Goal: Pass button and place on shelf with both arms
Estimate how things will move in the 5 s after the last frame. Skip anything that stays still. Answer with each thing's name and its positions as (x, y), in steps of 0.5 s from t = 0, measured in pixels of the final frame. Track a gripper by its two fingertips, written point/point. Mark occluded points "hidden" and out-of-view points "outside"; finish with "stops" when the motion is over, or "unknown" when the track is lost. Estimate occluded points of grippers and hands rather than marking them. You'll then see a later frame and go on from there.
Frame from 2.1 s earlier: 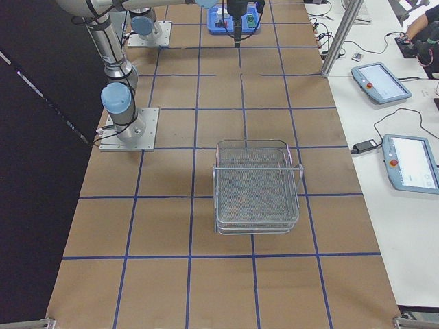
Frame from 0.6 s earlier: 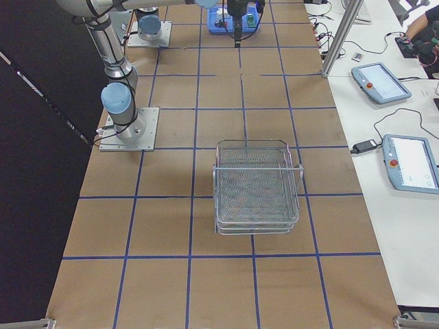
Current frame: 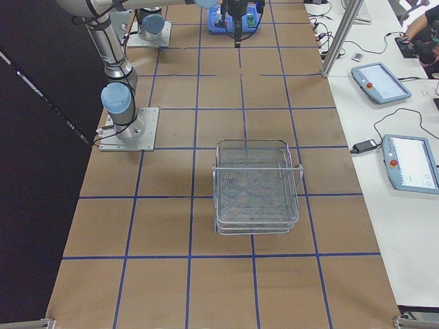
red push button: (220, 24) (220, 24) (220, 24) (220, 24) hidden hidden hidden (228, 18) (230, 10) hidden hidden
robot's left gripper: (228, 12)/(224, 19) (223, 18)/(219, 24) (222, 20)/(217, 27) (222, 20)/(217, 27) (221, 22)/(219, 25) (225, 18)/(223, 20) (228, 23)/(227, 22) (222, 20)/(223, 13) (222, 14)/(224, 4) (217, 21)/(218, 12) (215, 23)/(215, 14)
robot's right gripper: (237, 34)/(238, 47) (237, 34)/(238, 47) (238, 35)/(238, 48) (235, 34)/(235, 47) (223, 34)/(223, 47) (218, 27)/(220, 41) (218, 21)/(220, 35) (218, 21)/(221, 35) (222, 27)/(225, 43) (221, 29)/(223, 51) (224, 22)/(225, 46)

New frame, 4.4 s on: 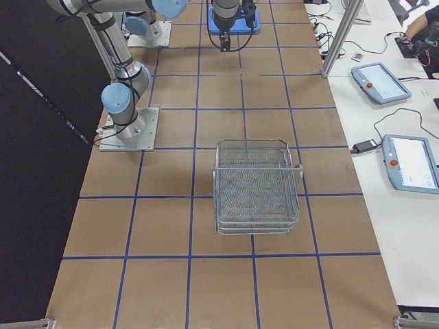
robot's right gripper: (221, 29)/(223, 50) (223, 23)/(224, 47) (224, 10)/(225, 33) (221, 7)/(223, 29) (224, 8)/(226, 28) (224, 5)/(226, 23) (223, 5)/(225, 21) (223, 6)/(225, 21) (222, 9)/(224, 25) (221, 12)/(222, 23) (222, 16)/(222, 16)

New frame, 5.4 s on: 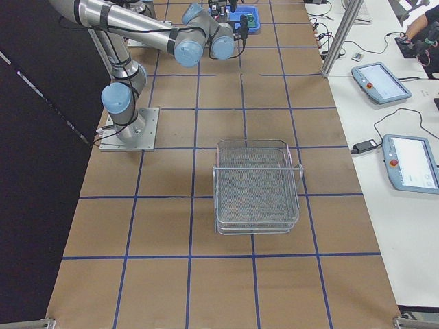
red push button: hidden hidden (215, 19) (213, 17) (211, 15) (211, 14) (212, 21) (217, 38) (223, 67) (231, 107) (233, 125)
robot's left gripper: (213, 23)/(214, 14) (213, 23)/(214, 14) (213, 23)/(214, 14) (213, 23)/(214, 14) (213, 23)/(214, 14) (213, 22)/(214, 14) (214, 24)/(216, 5) (227, 21)/(230, 6) (243, 17)/(246, 14) outside outside
robot's right gripper: (224, 14)/(224, 15) (225, 13)/(226, 27) (223, 16)/(224, 37) (219, 13)/(219, 28) (219, 15)/(218, 25) (219, 15)/(219, 25) (220, 16)/(220, 26) (218, 29)/(220, 39) (229, 54)/(232, 64) (236, 98)/(239, 106) (244, 115)/(251, 123)

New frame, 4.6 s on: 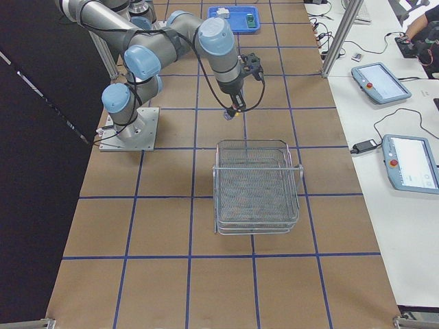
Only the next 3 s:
red push button: (232, 113) (233, 127) (234, 140) (235, 151) stops
robot's right gripper: (238, 103)/(242, 111) (242, 115)/(251, 125) (236, 114)/(251, 131) (233, 100)/(246, 118) (235, 54)/(240, 72) (232, 32)/(234, 48) (240, 35)/(241, 49)

